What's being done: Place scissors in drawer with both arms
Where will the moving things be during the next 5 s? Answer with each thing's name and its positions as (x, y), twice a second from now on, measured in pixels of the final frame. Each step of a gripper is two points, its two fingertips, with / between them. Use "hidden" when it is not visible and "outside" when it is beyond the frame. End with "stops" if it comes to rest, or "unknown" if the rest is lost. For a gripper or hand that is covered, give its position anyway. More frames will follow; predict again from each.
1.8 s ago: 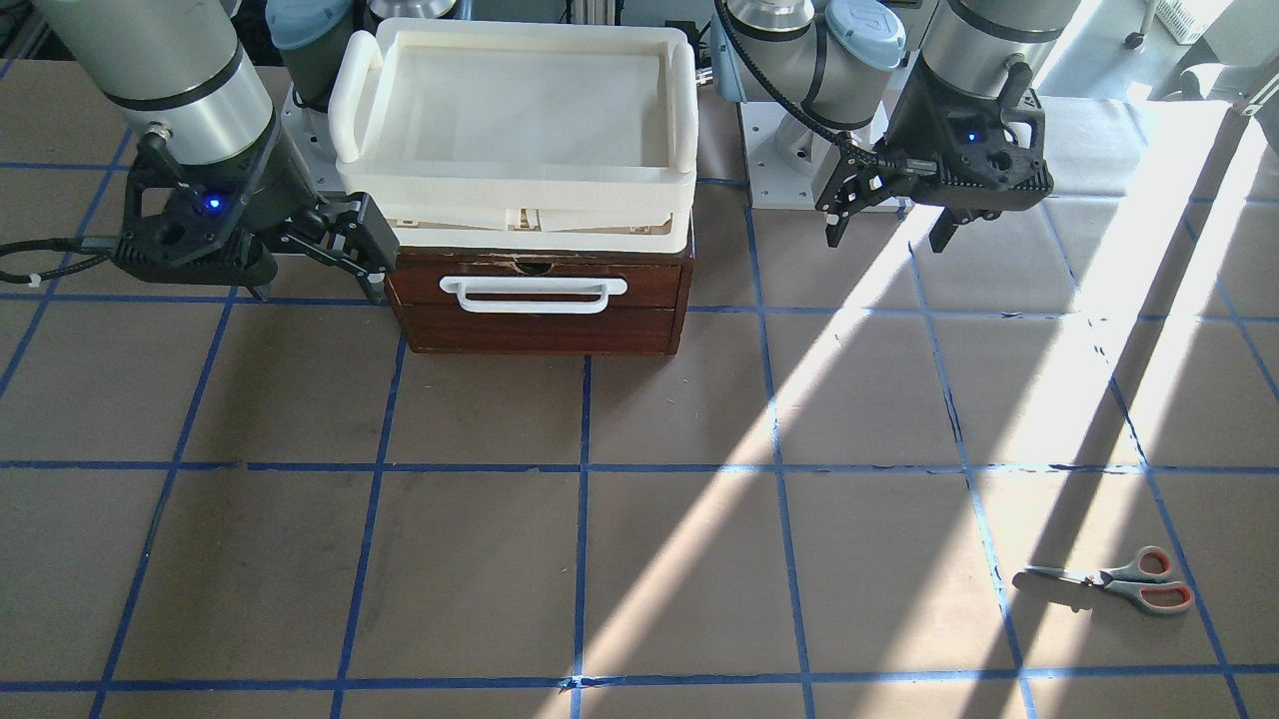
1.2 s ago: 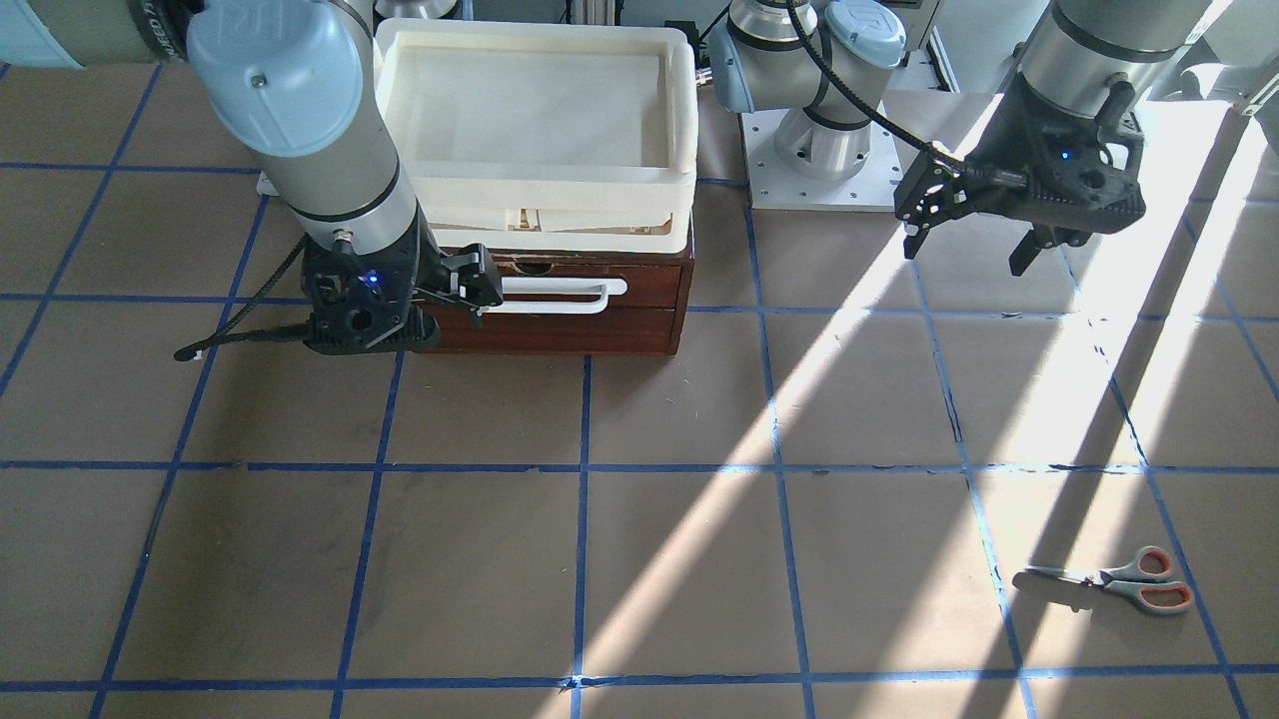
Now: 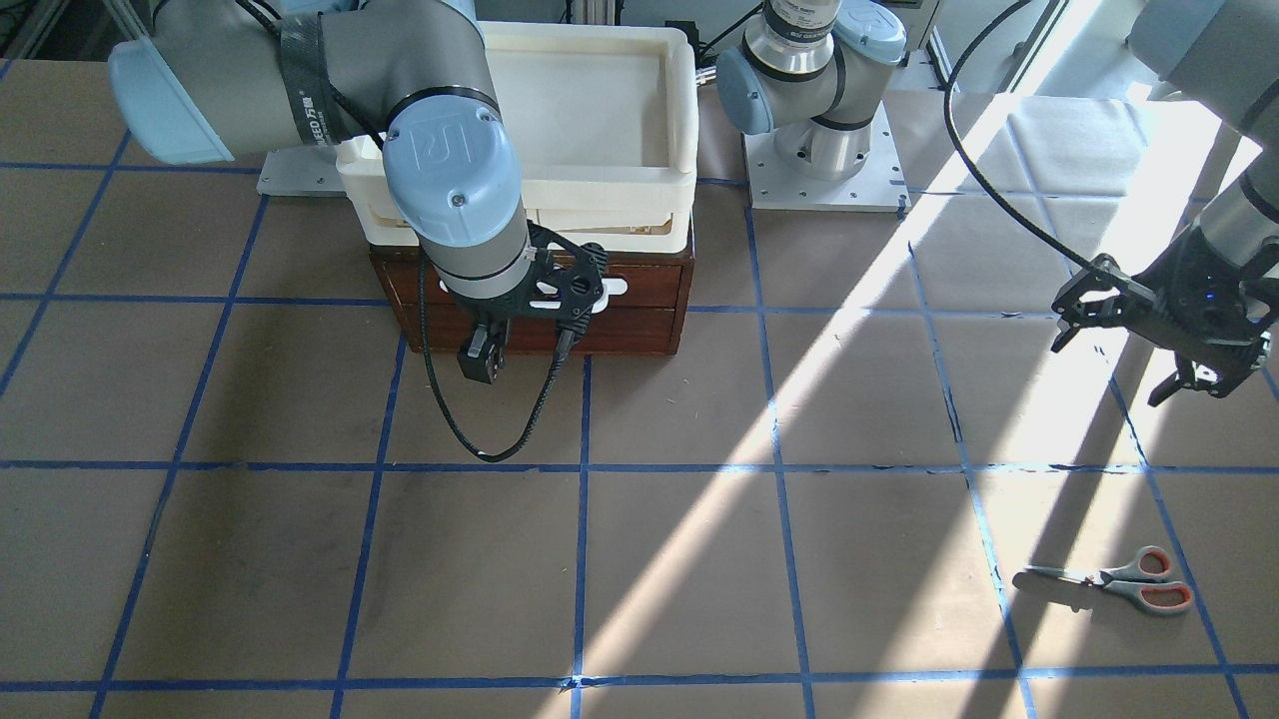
wooden drawer with white handle: (536, 256) (536, 256) (536, 256) (536, 256) (536, 256) (536, 256) (536, 256) (534, 270) (534, 290) (533, 306) (531, 319)
robot's left gripper: (1145, 400)/(1056, 351) (1147, 426)/(1064, 370) (1171, 479)/(1103, 412) (1171, 537)/(1118, 465) (1155, 580)/(1116, 507) (1147, 610)/(1115, 537) (1134, 622)/(1104, 551) (1121, 620)/(1094, 553) (1120, 615)/(1095, 551) (1114, 608)/(1093, 553) (1111, 597)/(1100, 566)
robot's right gripper: (521, 281)/(495, 357) (524, 298)/(522, 376) (525, 298)/(527, 375) (535, 295)/(537, 371) (536, 293)/(538, 368) (534, 297)/(536, 363) (532, 315)/(535, 365) (536, 341)/(539, 391) (538, 368)/(541, 417) (531, 387)/(533, 436) (530, 409)/(533, 457)

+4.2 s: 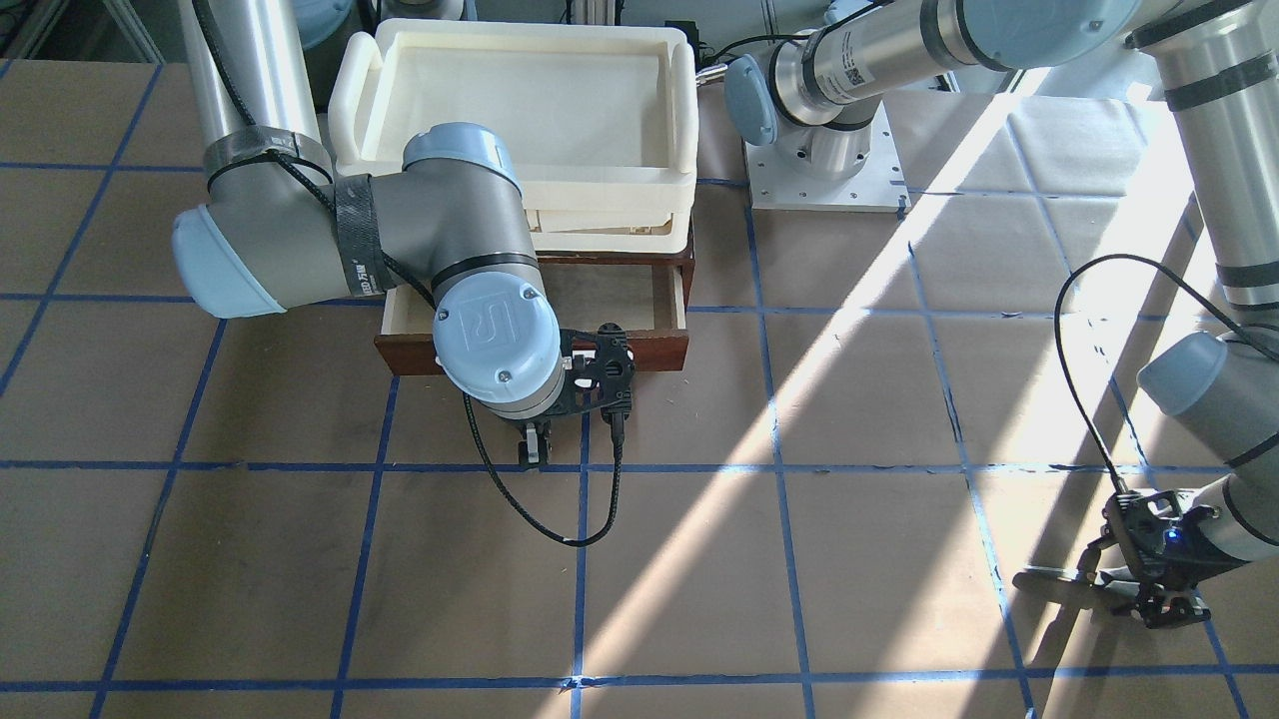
scissors with orange-grey handles: (1111, 581) (1107, 581) (1102, 580) (1097, 579) (1048, 547) (950, 495) (843, 440) (755, 393) (704, 361) (658, 355) (611, 350)
wooden drawer with white handle: (534, 298) (532, 311) (531, 324) (530, 337) (528, 351) stops
robot's left gripper: (1117, 613)/(1093, 551) (1114, 606)/(1095, 554) (1111, 597)/(1102, 571) (1094, 599)/(1087, 572) (1041, 566)/(1036, 538) (951, 518)/(947, 489) (835, 457)/(830, 428) (746, 405)/(742, 377) (700, 375)/(698, 348) (616, 349)/(616, 323) (583, 345)/(585, 319)
robot's right gripper: (535, 377)/(538, 427) (529, 393)/(531, 441) (532, 417)/(534, 465) (534, 435)/(537, 483) (529, 450)/(531, 499) (529, 461)/(531, 510) (529, 464)/(532, 513) (528, 449)/(529, 518) (483, 412)/(470, 504) (447, 323)/(398, 406) (447, 256)/(367, 315)

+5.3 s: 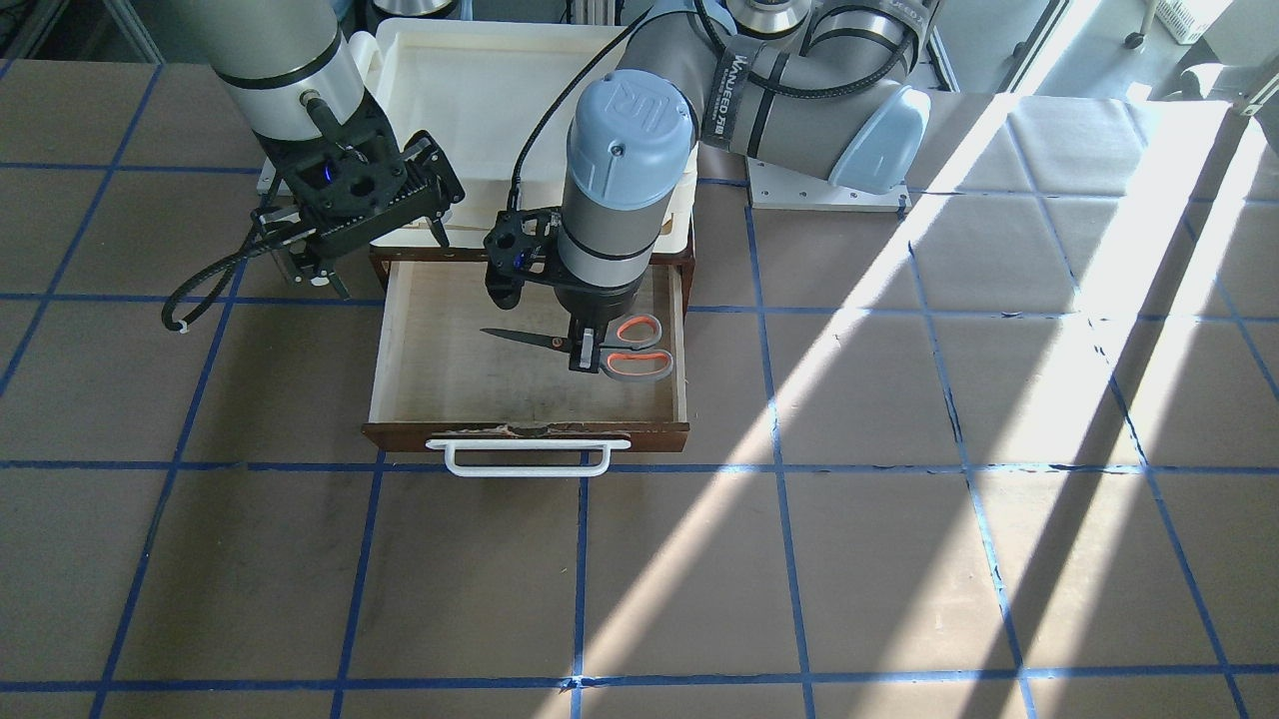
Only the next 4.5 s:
scissors with orange-grey handles: (586, 347) (587, 385) stops
robot's left gripper: (578, 360)/(580, 335) (575, 374)/(578, 341) (606, 388)/(594, 317) (686, 379)/(626, 314) (799, 346)/(710, 294) (881, 335)/(788, 296) (946, 315)/(850, 289) (943, 298)/(852, 300) (948, 279)/(857, 285) (942, 276)/(852, 284)
robot's right gripper: (439, 245)/(349, 290) (419, 258)/(315, 275) (400, 268)/(293, 275) (401, 270)/(296, 270) (401, 269)/(296, 268) (386, 274)/(280, 271) (362, 280)/(255, 273) stops

